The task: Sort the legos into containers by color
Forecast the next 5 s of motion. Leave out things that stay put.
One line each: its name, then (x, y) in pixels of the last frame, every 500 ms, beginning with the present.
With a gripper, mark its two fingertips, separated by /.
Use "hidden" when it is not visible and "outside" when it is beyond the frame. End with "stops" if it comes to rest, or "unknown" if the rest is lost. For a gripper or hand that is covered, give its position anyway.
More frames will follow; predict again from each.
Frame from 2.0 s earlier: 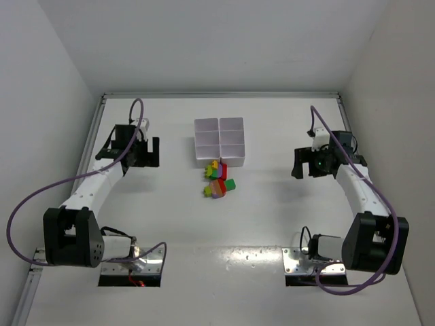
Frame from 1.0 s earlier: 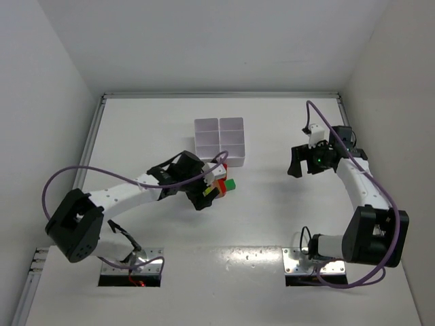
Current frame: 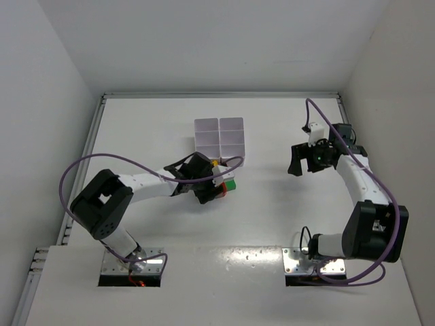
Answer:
green lego brick: (232, 184) (234, 187) (241, 187) (248, 180) (251, 174) (251, 173) (257, 174) (264, 188) (261, 131) (234, 124) (231, 122)
green lego brick: (228, 185) (229, 188) (237, 188) (244, 182) (247, 176) (247, 175) (243, 177) (238, 180) (235, 177) (225, 160) (223, 158)
red curved lego brick: (223, 187) (224, 190) (231, 190) (238, 184) (241, 179) (242, 177) (238, 179) (233, 183) (230, 179) (221, 164) (220, 162)
brown lego plate: (220, 188) (221, 191) (227, 191) (235, 185) (238, 180) (239, 179) (235, 182) (230, 185) (226, 181) (219, 167) (217, 164)
brown lego plate: (217, 189) (218, 192) (225, 192) (232, 187) (235, 182) (236, 181) (232, 183) (227, 186) (224, 183) (217, 168) (215, 166)
purple patterned lego brick: (214, 190) (215, 193) (221, 193) (228, 188) (232, 183) (232, 182) (229, 184) (224, 187) (221, 185) (214, 171) (212, 169)
robot's left gripper: (209, 186)/(214, 198) (210, 191)/(212, 198) (216, 190)/(218, 198) (223, 183)/(225, 191) (226, 178)/(229, 187) (226, 178)/(229, 186) (221, 182)/(223, 191) (217, 184)/(220, 192) (214, 181)/(218, 189) (204, 168)/(209, 175) (202, 165)/(207, 172)
robot's right gripper: (289, 171)/(308, 166) (278, 172)/(294, 169) (260, 178)/(272, 176) (251, 181)/(258, 181) (249, 179)/(252, 181) (249, 174)/(250, 175) (257, 172)/(258, 173) (261, 191)/(264, 191) (260, 137)/(265, 136) (231, 123)/(237, 122) (228, 120)/(234, 118)

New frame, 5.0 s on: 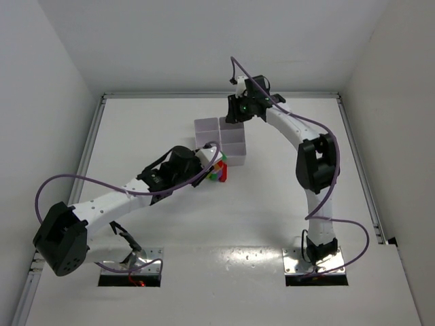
green lego brick: (223, 158) (224, 159) (225, 152) (229, 142) (230, 141) (232, 134) (236, 126) (247, 129) (272, 126) (279, 127) (280, 128)
red curved lego brick: (220, 162) (220, 162) (221, 157) (225, 146) (226, 145) (228, 138) (232, 130) (243, 133) (268, 130) (275, 130) (276, 131)
brown lego plate: (217, 164) (218, 165) (219, 159) (223, 149) (223, 148) (225, 141) (229, 132) (240, 135) (265, 131) (272, 131) (273, 132)
brown lego plate: (215, 166) (216, 167) (217, 161) (221, 151) (221, 150) (223, 143) (227, 134) (238, 136) (262, 132) (269, 132) (270, 133)
purple patterned lego brick: (212, 168) (213, 169) (214, 164) (218, 154) (219, 153) (221, 145) (224, 136) (235, 138) (260, 133) (267, 133) (268, 134)
robot's left gripper: (203, 165)/(207, 172) (204, 166)/(209, 173) (206, 160)/(211, 167) (211, 153)/(216, 160) (211, 153)/(217, 160) (207, 160)/(212, 167) (199, 157)/(205, 162) (201, 155)/(208, 157) (220, 144)/(227, 145) (224, 141)/(231, 142) (227, 136)/(234, 137)
robot's right gripper: (228, 121)/(233, 119) (224, 129)/(240, 123) (232, 142)/(237, 142) (228, 150)/(230, 153) (228, 144)/(228, 145) (236, 126)/(237, 127) (232, 133)/(233, 135) (246, 131)/(248, 131) (270, 128)/(273, 129) (277, 128)/(281, 129) (278, 130)/(281, 131)

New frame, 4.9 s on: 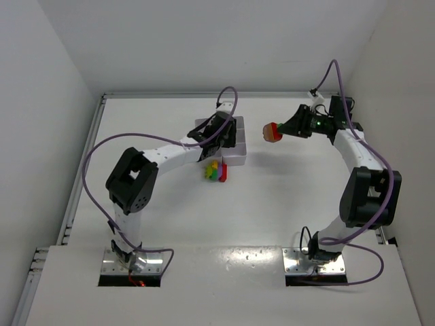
green lego brick: (280, 128) (280, 128) (274, 129) (262, 130) (255, 133) (249, 134) (249, 131) (250, 108) (234, 124) (236, 126) hidden
red curved lego brick: (276, 131) (276, 131) (269, 132) (257, 134) (250, 136) (244, 138) (242, 144) (222, 145) (202, 136) stops
brown lego plate: (273, 132) (273, 132) (266, 134) (253, 136) (247, 139) (242, 140) (239, 147) (219, 147) (199, 138) stops
brown lego plate: (271, 133) (270, 133) (263, 135) (251, 137) (245, 140) (239, 141) (237, 148) (217, 148) (197, 139) stops
purple patterned lego brick: (268, 134) (267, 134) (260, 136) (248, 139) (242, 142) (236, 143) (234, 149) (213, 149) (194, 140) stops
robot's left gripper: (227, 137)/(234, 137) (225, 137)/(237, 139) (235, 128)/(247, 133) (237, 140)/(240, 144) (237, 139)/(238, 143) (235, 141)/(237, 143) (230, 150)/(232, 151) (209, 147)/(213, 149) (189, 138)/(195, 140) stops
robot's right gripper: (278, 130)/(281, 131) (277, 130)/(281, 131) (272, 129)/(274, 130) (259, 133)/(259, 135) (253, 134)/(253, 135) (247, 136)/(247, 137) (250, 131)/(250, 132) (248, 111)/(250, 112) (231, 125)/(236, 124) (233, 126)/(239, 124) (226, 127)/(239, 123)

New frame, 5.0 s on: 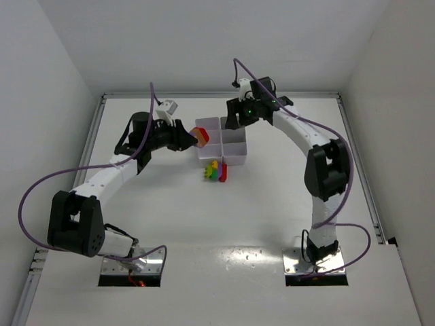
red curved lego brick: (204, 134) (214, 141) (225, 147) (226, 146) (231, 151) (237, 159) (236, 150) (234, 150) (233, 150) (236, 154) (236, 154)
brown lego plate: (200, 137) (211, 143) (221, 149) (222, 148) (217, 148) (209, 149) (204, 147) (201, 145) (200, 145) (200, 145) (207, 151)
brown lego plate: (198, 138) (209, 144) (219, 150) (220, 150) (215, 149) (207, 151) (202, 148) (199, 147) (198, 147) (198, 147) (205, 152)
purple patterned lego brick: (196, 139) (206, 145) (216, 151) (217, 150) (212, 151) (204, 152) (200, 149) (196, 148) (195, 147) (195, 147) (202, 153)
robot's left gripper: (191, 138)/(197, 139) (208, 146)/(210, 148) (215, 149)/(215, 151) (215, 148)/(216, 150) (212, 153)/(213, 155) (200, 148)/(202, 150) (196, 147)/(199, 149) (193, 146)/(196, 148) (192, 146)/(196, 148) (193, 146)/(196, 147) (200, 150)/(202, 152)
robot's right gripper: (227, 126)/(239, 122) (235, 138)/(237, 136) (231, 142)/(229, 142) (224, 146)/(224, 146) (242, 134)/(242, 134) (238, 163)/(240, 158) (236, 152)/(238, 146) (234, 153)/(236, 146) (233, 153)/(235, 146) (231, 153)/(234, 141) (217, 141)/(219, 136)

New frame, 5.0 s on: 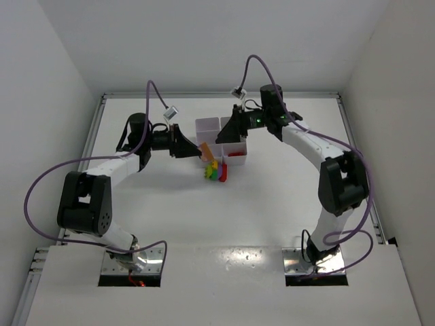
brown lego plate: (208, 151) (208, 150) (212, 145) (219, 138) (216, 135) (214, 121) (212, 121) (211, 120) (209, 122) hidden hidden
brown lego plate: (206, 153) (206, 152) (206, 151) (204, 155) (193, 154) (185, 147) (183, 146) (182, 144) (181, 144) (183, 148) (189, 149)
purple patterned lego brick: (203, 153) (203, 152) (203, 152) (202, 156) (191, 155) (182, 148) (181, 147) (179, 146) (178, 145) (180, 149) (186, 151)
robot's left gripper: (201, 150)/(202, 152) (202, 150)/(202, 152) (202, 147)/(203, 149) (200, 155)/(201, 157) (186, 151)/(189, 154) (179, 146)/(183, 148) (176, 144)/(180, 145) (174, 143)/(178, 145) (174, 144)/(178, 145) (176, 145)/(179, 147) (185, 147)/(187, 149)
robot's right gripper: (216, 141)/(217, 137) (209, 145)/(209, 143) (206, 147)/(206, 146) (221, 135)/(221, 135) (212, 135)/(215, 131) (212, 121)/(217, 118) (207, 118)/(213, 116) (206, 118)/(212, 116) (205, 121)/(214, 118) (202, 125)/(213, 120) (202, 150)/(202, 144)

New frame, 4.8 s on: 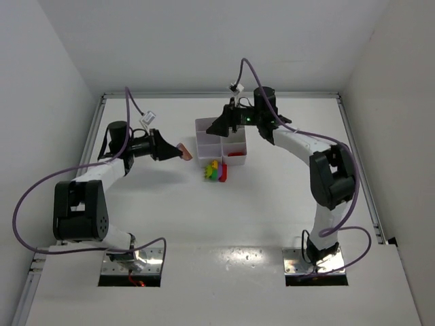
brown lego plate: (186, 151) (194, 146) (198, 147) (202, 148) (209, 135) (212, 120) (211, 115) (210, 118) hidden hidden hidden
purple patterned lego brick: (183, 153) (191, 148) (195, 148) (197, 151) (187, 147) (181, 142) (180, 141) (180, 141) (184, 137) (196, 129) (203, 126)
robot's left gripper: (180, 151)/(183, 152) (191, 143)/(192, 145) (196, 146)/(197, 148) (196, 148)/(197, 151) (184, 146)/(187, 148) (176, 139)/(180, 140) (175, 139)/(180, 140) (175, 139)/(180, 140) (176, 139)/(180, 140) (199, 123)/(205, 124) (201, 122)/(208, 123)
robot's right gripper: (206, 131)/(211, 125) (199, 155)/(199, 151) (197, 149)/(197, 147) (199, 149)/(199, 148) (214, 131)/(216, 130) (206, 118)/(211, 116) (207, 113)/(213, 111) (207, 119)/(213, 117) (201, 122)/(216, 117) (250, 93)/(268, 91) (276, 118)/(294, 117)

